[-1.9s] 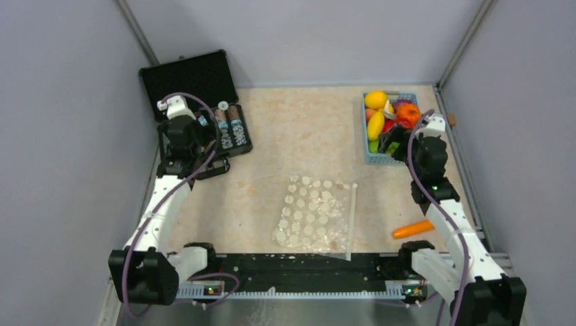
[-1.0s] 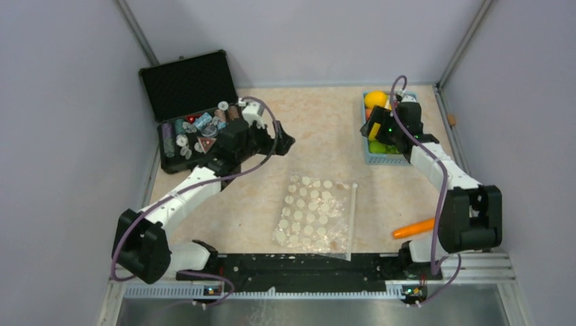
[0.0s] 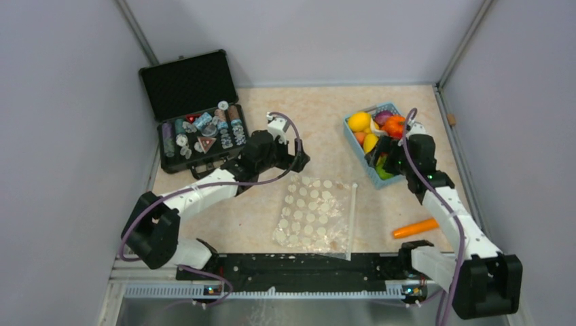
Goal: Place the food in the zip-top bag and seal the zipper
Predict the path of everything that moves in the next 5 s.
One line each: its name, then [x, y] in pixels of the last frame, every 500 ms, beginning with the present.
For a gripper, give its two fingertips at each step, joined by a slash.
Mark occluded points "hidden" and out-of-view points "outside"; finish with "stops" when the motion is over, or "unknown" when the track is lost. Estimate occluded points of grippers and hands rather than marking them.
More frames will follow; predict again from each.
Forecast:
clear zip-top bag with white dots: [316, 215] [316, 215] [314, 216] [312, 217] [310, 215] [308, 210] [306, 197] [305, 184] [304, 177] [300, 170] [296, 166]
robot's left gripper: [288, 152]/[309, 158] [270, 150]/[293, 153] [278, 153]/[300, 161] [285, 165]/[305, 175] [289, 174]/[308, 186] [289, 176]/[308, 187] [304, 182]/[324, 195] [315, 176]/[337, 189] [313, 178]/[334, 189] [318, 178]/[327, 183] [315, 175]/[315, 175]
robot's right gripper: [365, 156]/[389, 162] [341, 182]/[356, 183] [344, 198]/[357, 201] [342, 201]/[350, 203] [339, 192]/[340, 192] [335, 187]/[336, 187] [332, 173]/[332, 173] [332, 168]/[333, 168] [335, 162]/[336, 162] [336, 162]/[337, 163] [329, 163]/[334, 165]

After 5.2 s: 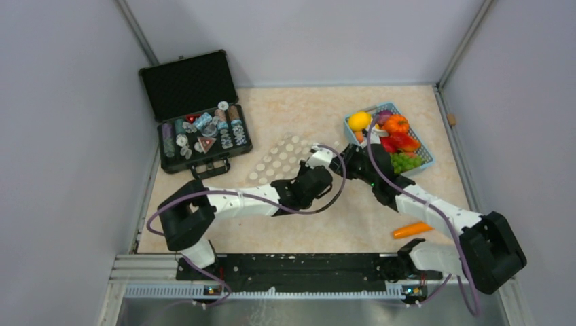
clear zip-top bag with white dots: [294, 165] [292, 165] [291, 165] [290, 164] [290, 161] [288, 159] [284, 159] stops
robot's left gripper: [311, 172]/[311, 172] [309, 168]/[309, 168] [308, 168]/[308, 168] [290, 152]/[290, 152] [290, 151]/[290, 151] [292, 155]/[292, 155] stops
robot's right gripper: [326, 162]/[330, 163] [319, 168]/[322, 169] [313, 167]/[315, 167] [323, 172]/[323, 172] [323, 167]/[325, 167] [331, 154]/[343, 155] [370, 145]/[385, 150] [366, 145]/[388, 150] [366, 146]/[382, 150] [368, 148]/[380, 151] [372, 137]/[384, 140]

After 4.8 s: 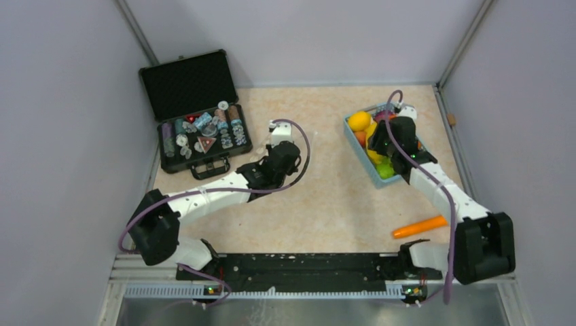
oblong yellow mango: [374, 144] [357, 148] [338, 157] [320, 166] [317, 166] [315, 159] [299, 161] [278, 166] [270, 168] stops
robot's left gripper: [289, 156]/[289, 156] [290, 156]/[290, 156] [291, 156]/[291, 156] [294, 157]/[294, 157] [309, 163]/[309, 163] [309, 156]/[309, 156] [299, 147]/[299, 147] [282, 143]/[282, 143] [282, 148]/[282, 148] stops
robot's right gripper: [371, 140]/[384, 143] [355, 146]/[365, 149] [329, 153]/[336, 154] [315, 165]/[320, 168] [316, 161]/[323, 165] [314, 154]/[322, 157] [312, 147]/[323, 150] [321, 144]/[333, 144] [349, 142]/[364, 146] [368, 137]/[387, 144] [391, 131]/[400, 143]

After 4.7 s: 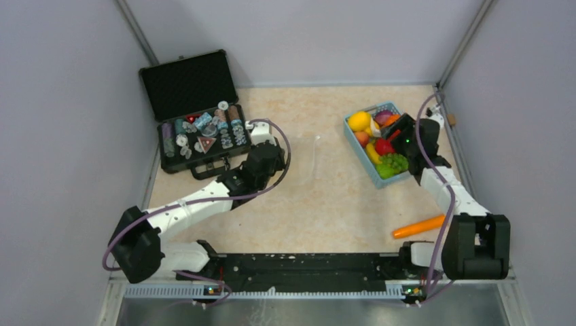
white and grey mushroom: [377, 128] [377, 128] [377, 128] [377, 128] [377, 128] [378, 129] [384, 133] [382, 143] [376, 143] [365, 137] [338, 147]
robot's right gripper: [382, 130]/[396, 141] [393, 132]/[402, 144] [380, 133]/[386, 142] [382, 132]/[384, 137] [377, 133]/[380, 141] [378, 135]/[379, 137] [386, 136]/[386, 137] [384, 147]/[384, 147] [377, 148]/[377, 149] [371, 142]/[371, 142] [340, 151]/[340, 151]

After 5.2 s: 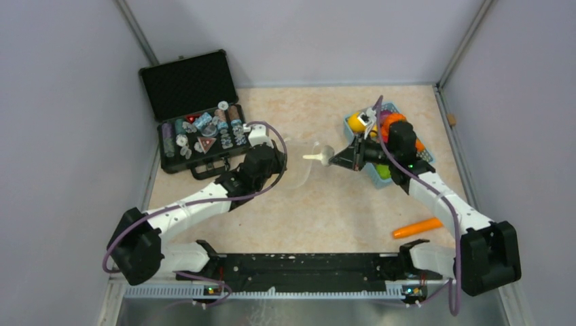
white and grey mushroom: [320, 156] [305, 162] [297, 162] [291, 166] [285, 168] [273, 166] stops
bunch of green grapes: [401, 163] [401, 163] [401, 163] [401, 163] [401, 163] [401, 163] [401, 163] [398, 163] [396, 163] [387, 158] [383, 156]
robot's right gripper: [329, 160]/[330, 160] [313, 166]/[313, 166] [301, 167]/[302, 167] [300, 153]/[303, 152] [301, 151]/[305, 150] [338, 132]/[353, 132] [387, 141]/[404, 149] [412, 151]/[427, 162] [409, 154]/[419, 162] [404, 154]/[405, 155] [398, 151]/[400, 152]

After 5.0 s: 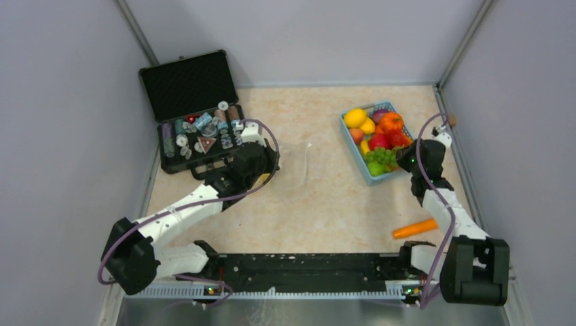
clear zip-top bag with white dots: [275, 166] [275, 166] [276, 165] [278, 165] [285, 165] [289, 167] [290, 170] [291, 172] [294, 172] [298, 170] [295, 164]
oblong yellow mango: [259, 176] [260, 175] [261, 174] [262, 174] [271, 174] [277, 173] [280, 172] [283, 171] [284, 171] [287, 173] [281, 173]
white and grey mushroom: [274, 166] hidden hidden hidden [291, 166] [292, 166] [294, 166] [296, 167] [297, 167] [299, 167] [293, 164]
bunch of green grapes: [383, 157] [381, 147] [380, 144] [365, 144] [344, 150] [328, 157] [318, 165] [307, 173] [305, 173] [306, 171] [299, 165]
robot's left gripper: [278, 154]/[278, 154] [280, 154]/[280, 154] [282, 153]/[282, 153] [283, 154]/[283, 154] [292, 154]/[292, 154] [300, 155]/[300, 155] [302, 153]/[302, 153] [297, 148]/[297, 148] [296, 148]/[296, 148] [301, 150]/[301, 150] [294, 144]/[294, 144]
robot's right gripper: [398, 151]/[400, 153] [397, 140]/[398, 141] [398, 135]/[400, 136] [379, 134]/[381, 134] [351, 138]/[352, 138] [336, 140]/[337, 140] [322, 150]/[323, 150] [309, 159]/[310, 158] [309, 160]/[310, 158] [306, 156]/[308, 154] [297, 158]/[304, 150]

